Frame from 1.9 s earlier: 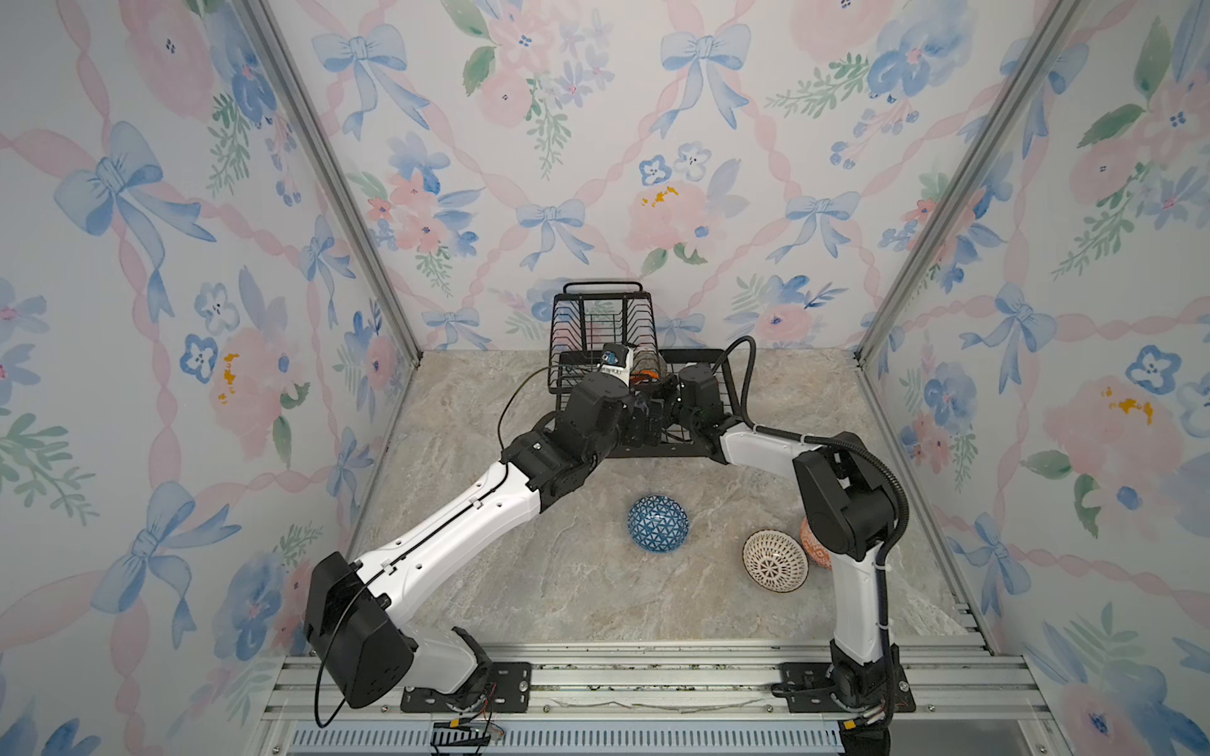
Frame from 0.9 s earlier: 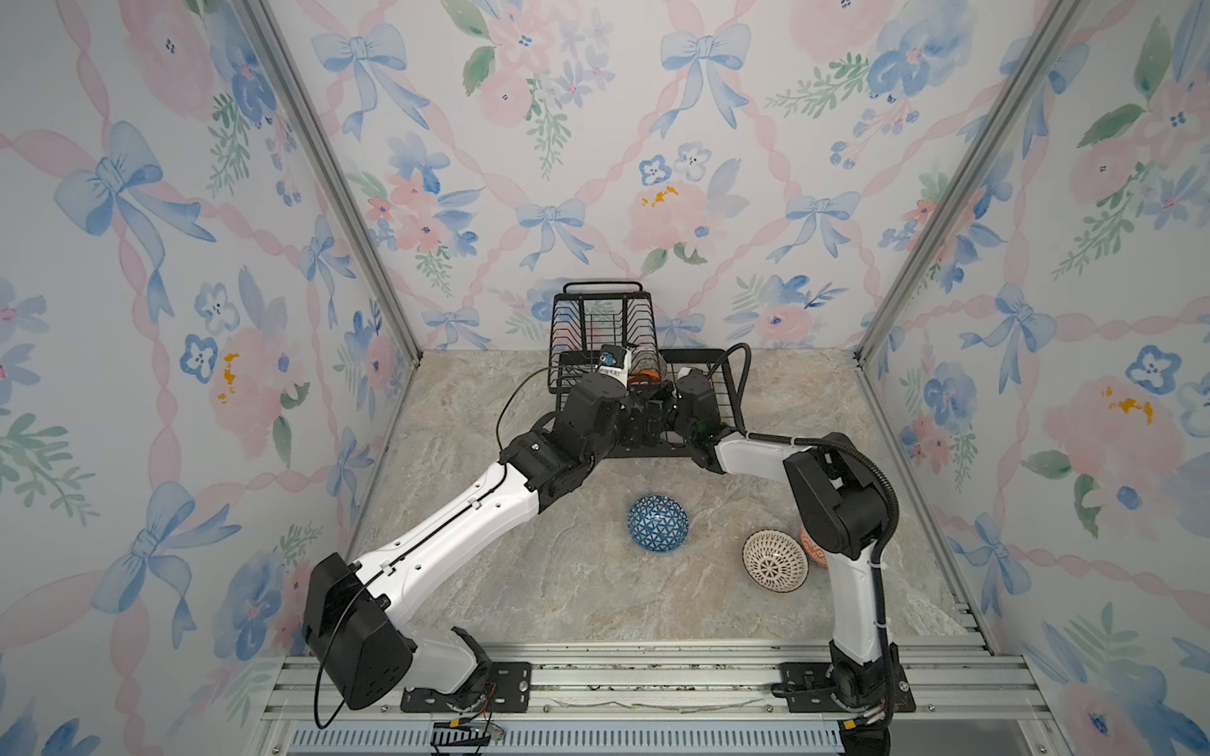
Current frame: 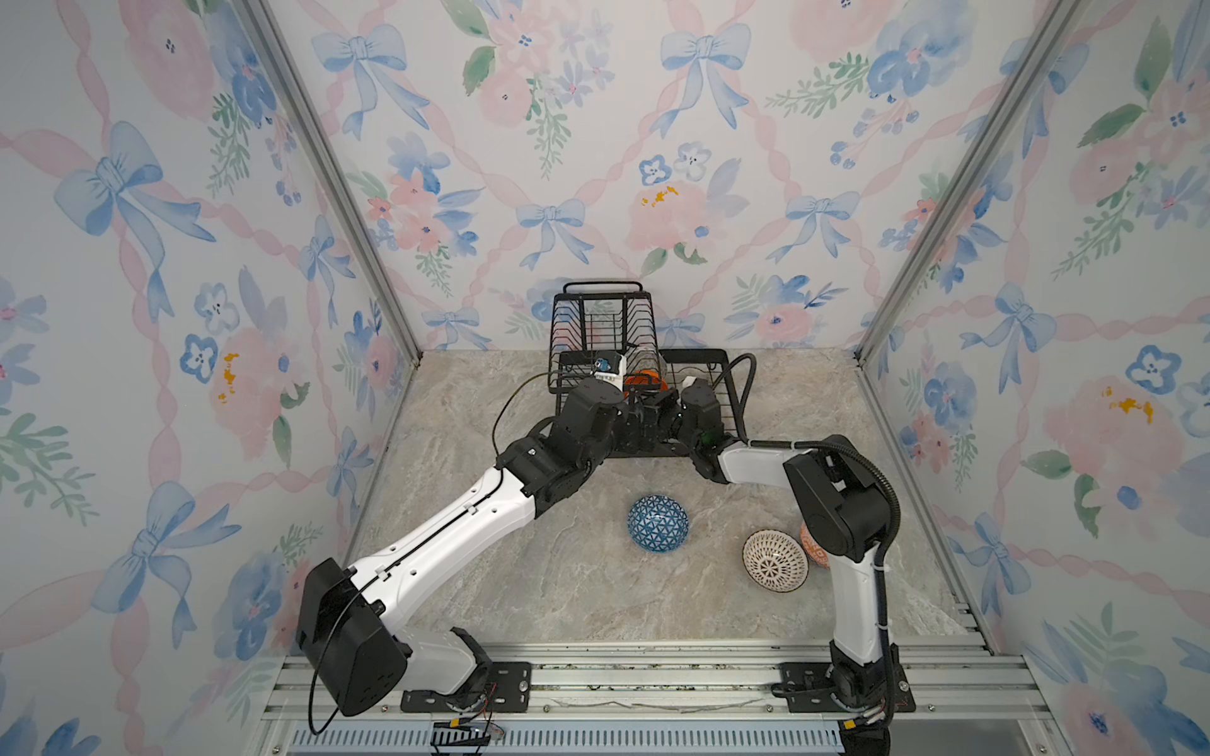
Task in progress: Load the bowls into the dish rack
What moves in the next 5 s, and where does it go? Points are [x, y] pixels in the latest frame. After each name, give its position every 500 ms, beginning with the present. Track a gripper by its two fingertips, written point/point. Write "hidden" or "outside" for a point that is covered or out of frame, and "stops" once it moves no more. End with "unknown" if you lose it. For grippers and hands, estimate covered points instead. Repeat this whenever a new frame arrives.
robot's right gripper: [636, 395]/[636, 396] [639, 397]/[639, 399] [639, 399]/[639, 400] [639, 399]/[639, 401] [635, 402]/[636, 408] [638, 401]/[639, 410] [643, 399]/[646, 416] [656, 398]/[659, 421] [669, 398]/[673, 428] [683, 387]/[688, 427] [694, 377]/[708, 414]

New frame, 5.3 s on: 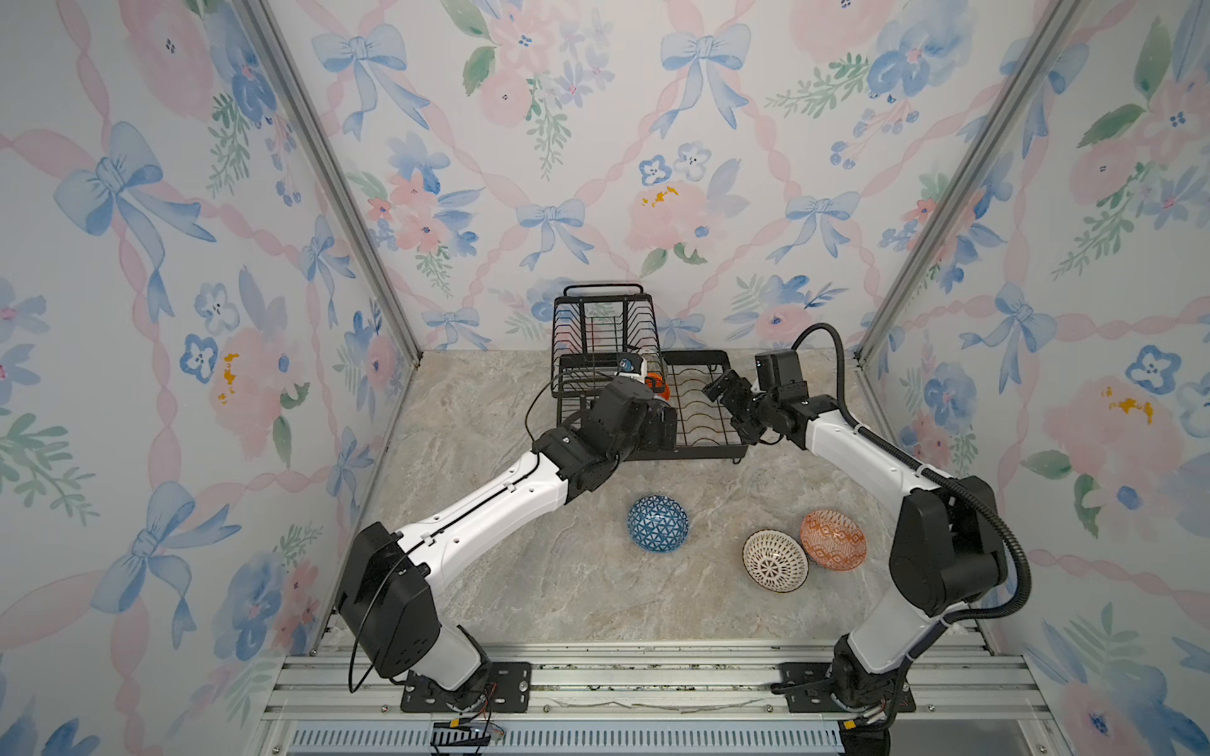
dark blue patterned bowl: [658, 524] [658, 524] [658, 524] [658, 524] [658, 524] [657, 524] [656, 524] [658, 517] [671, 484] [683, 451] [693, 428]
robot's left gripper: [623, 409]/[674, 415] [626, 422]/[677, 428] [613, 447]/[663, 450] [588, 473]/[639, 472] [587, 498]/[636, 493] [581, 511]/[628, 500] [572, 524]/[618, 511] [573, 525]/[618, 511] [573, 522]/[617, 506] [594, 465]/[638, 448] [634, 437]/[676, 424]
robot's right gripper: [705, 389]/[732, 420] [740, 400]/[784, 417] [758, 417]/[810, 430] [718, 462]/[768, 473] [678, 515]/[726, 520] [662, 532]/[702, 536] [664, 534]/[690, 539] [677, 533]/[683, 534] [685, 522]/[687, 522] [703, 465]/[706, 465] [718, 434]/[721, 435]

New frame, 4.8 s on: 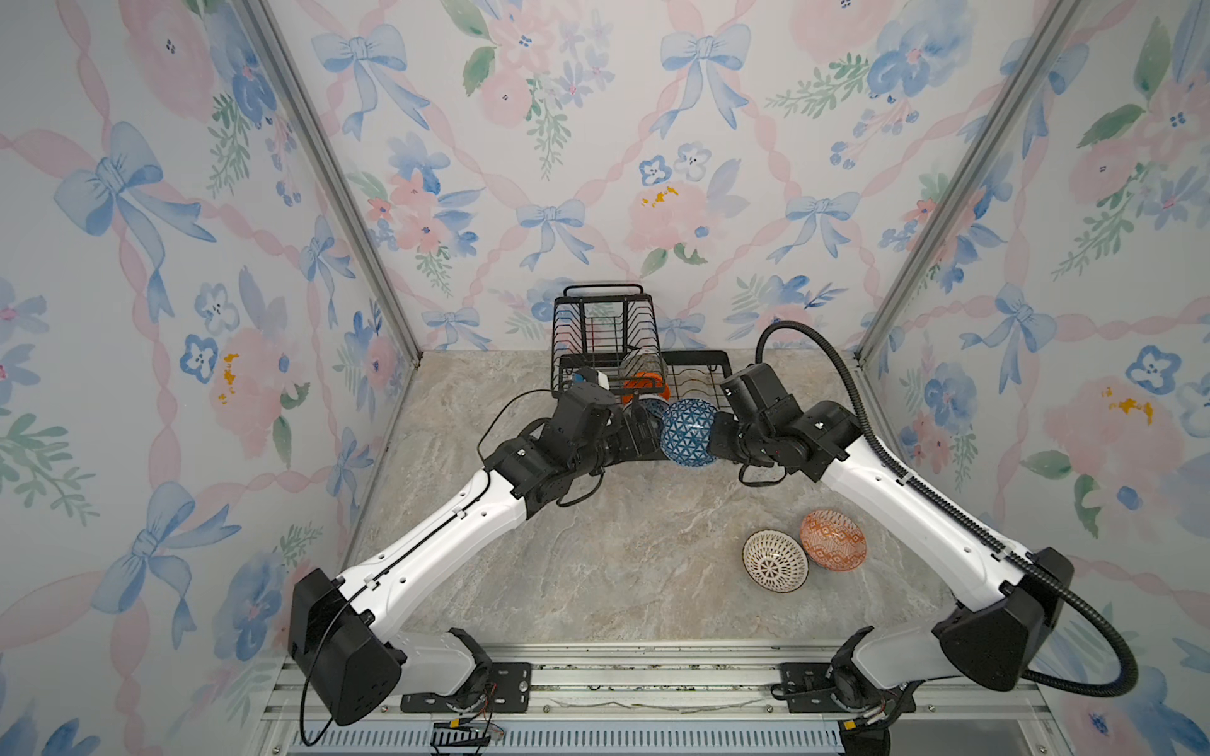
dark blue patterned bowl: [690, 431] [696, 425] [695, 427] [692, 415] [689, 382] [685, 331] [688, 324] [689, 319] [691, 318] [700, 326] [706, 336]
robot's left gripper: [617, 441]/[662, 425] [648, 436]/[678, 428] [667, 434]/[672, 433] [663, 434]/[665, 434] [661, 386]/[663, 385] [653, 328]/[656, 328] [656, 321]/[659, 321] [658, 318]/[660, 317] [662, 320]/[664, 319] [662, 324]/[671, 323] [626, 347]/[684, 341]
robot's right gripper: [717, 438]/[720, 439] [722, 430]/[724, 430] [719, 433]/[721, 433] [705, 415]/[738, 426] [750, 353]/[786, 386] [735, 289]/[746, 341] [708, 260]/[699, 318] [712, 267]/[705, 295] [700, 277]/[698, 282] [702, 283]/[701, 287] [710, 311]/[709, 314]

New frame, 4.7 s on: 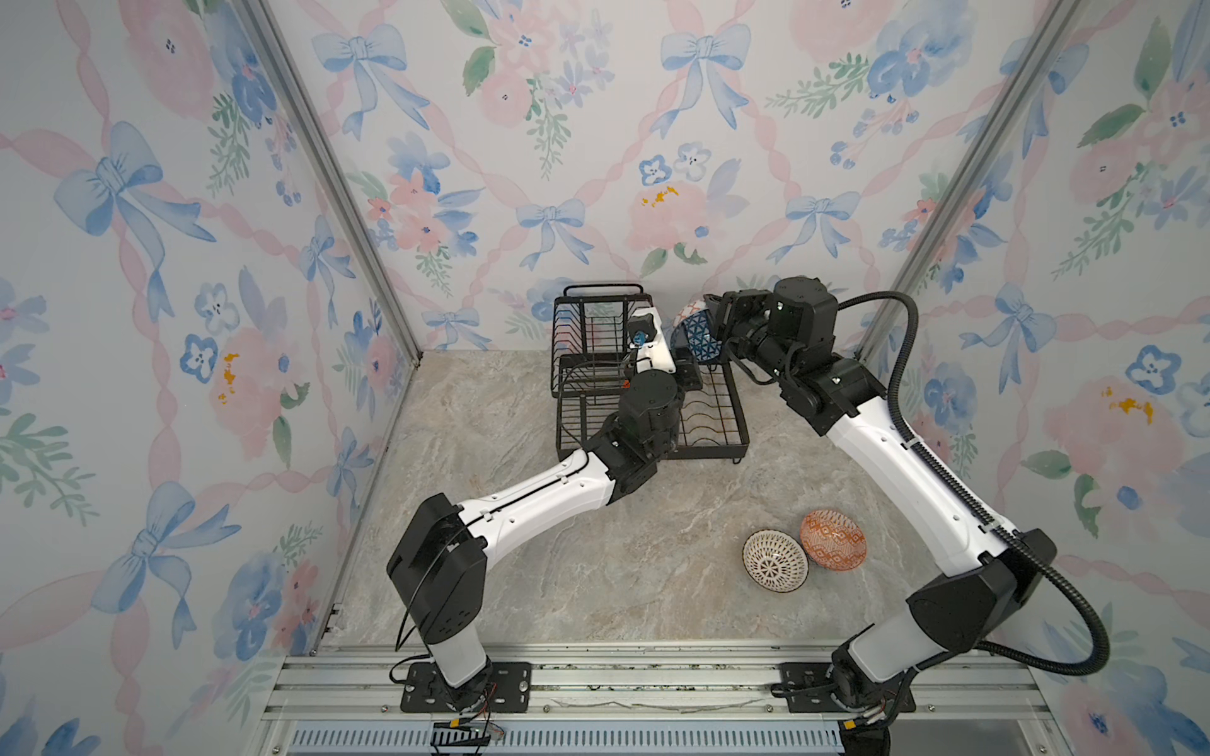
dark blue patterned bowl: [705, 331] [707, 340] [709, 350] [711, 359] [704, 360] [695, 363] [688, 366] stops
robot's left gripper: [657, 330]/[685, 326] [610, 361]/[668, 355] [620, 369]/[679, 375] [633, 335]/[687, 347] [644, 322]/[695, 340] [634, 317]/[684, 332] [633, 319]/[682, 333] [625, 328]/[673, 341] stops
robot's right gripper: [707, 296]/[706, 299] [723, 322]/[722, 325] [746, 329]/[746, 332] [708, 332]/[708, 335] [701, 326]/[701, 329] [690, 335]/[691, 338] [685, 343]/[685, 345] stops

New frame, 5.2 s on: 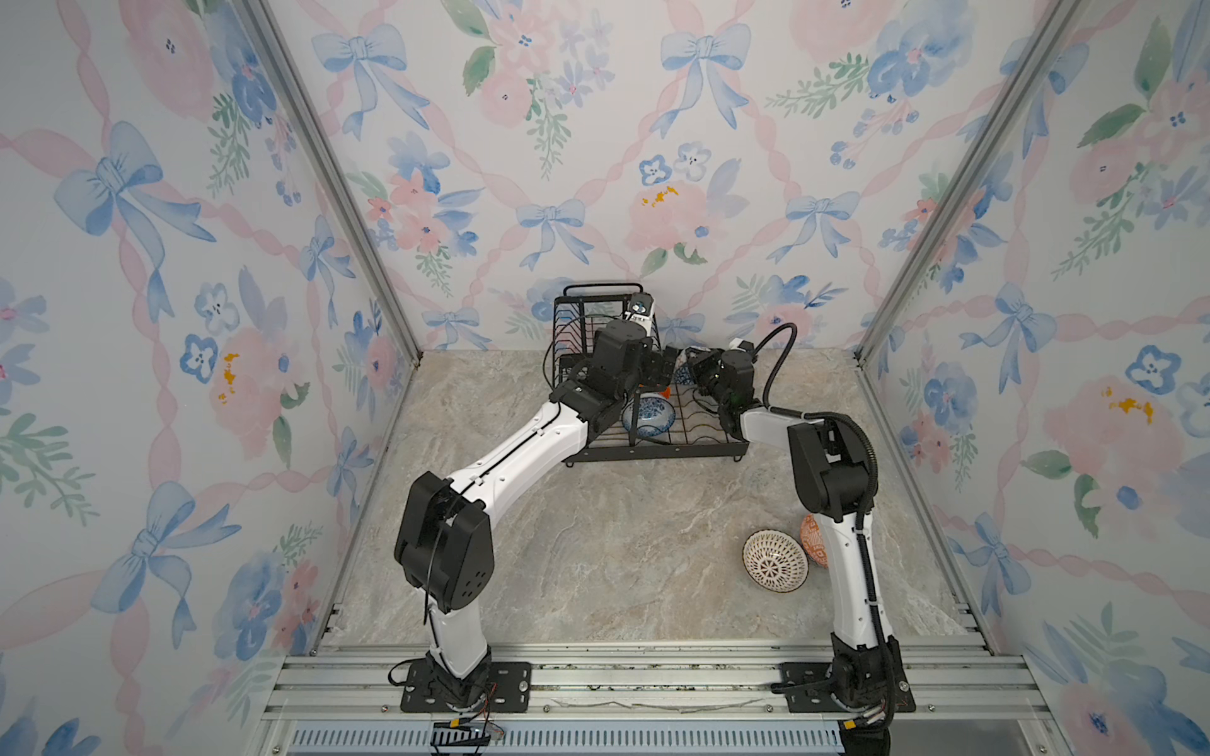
robot's right gripper: [686, 350]/[686, 351] [688, 351]/[689, 352] [689, 352]/[690, 356] [689, 353]/[690, 359] [689, 353]/[691, 361] [691, 352]/[693, 363] [694, 348]/[696, 360] [696, 346]/[698, 359] [699, 345]/[701, 360] [702, 335]/[705, 356] [714, 336]/[720, 369]

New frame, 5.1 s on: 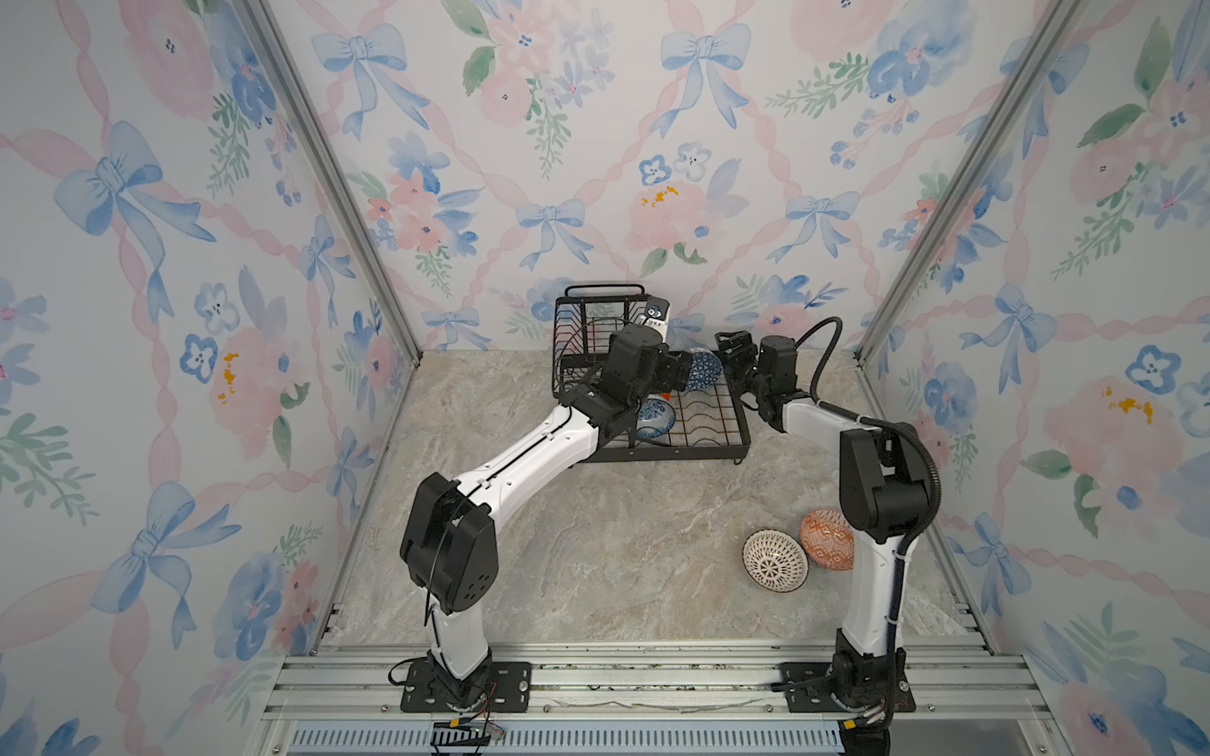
red-orange patterned bowl: [832, 539] [832, 539] [832, 539] [832, 539] [832, 539] [832, 539] [832, 539] [832, 538] [835, 532] [830, 510] [804, 493]
robot's left gripper: [638, 337]/[687, 351] [667, 334]/[716, 354] [662, 352]/[711, 374] [668, 374]/[722, 399] [690, 419]/[745, 448] [682, 444]/[736, 472] [680, 444]/[734, 471] [676, 449]/[729, 474] [682, 439]/[734, 463] stops
robot's right gripper: [718, 335]/[725, 368] [719, 341]/[743, 368] [740, 355]/[778, 375] [770, 403]/[821, 419] [794, 472]/[846, 495] [789, 505]/[835, 534] [782, 511]/[826, 540] [795, 515]/[821, 530] [805, 511]/[815, 517] [809, 492]/[811, 493] [767, 480]/[771, 481]

